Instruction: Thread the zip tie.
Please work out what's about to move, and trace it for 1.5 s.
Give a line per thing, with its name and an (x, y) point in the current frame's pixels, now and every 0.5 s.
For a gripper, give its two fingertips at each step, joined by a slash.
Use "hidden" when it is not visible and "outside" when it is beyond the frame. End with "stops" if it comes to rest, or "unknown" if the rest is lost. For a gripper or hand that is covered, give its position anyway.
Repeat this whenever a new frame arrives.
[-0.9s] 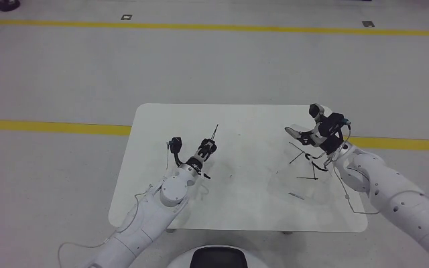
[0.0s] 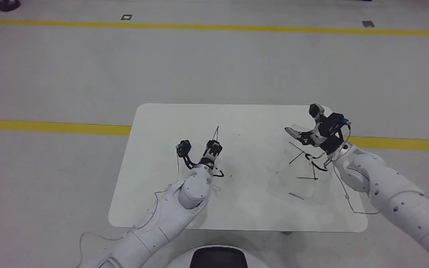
black zip tie: (215, 134) (208, 135) (213, 139) (219, 142)
left gripper: (214, 141)/(216, 142) (207, 141)/(209, 142) (207, 137)/(210, 138) (208, 133)/(212, 135)

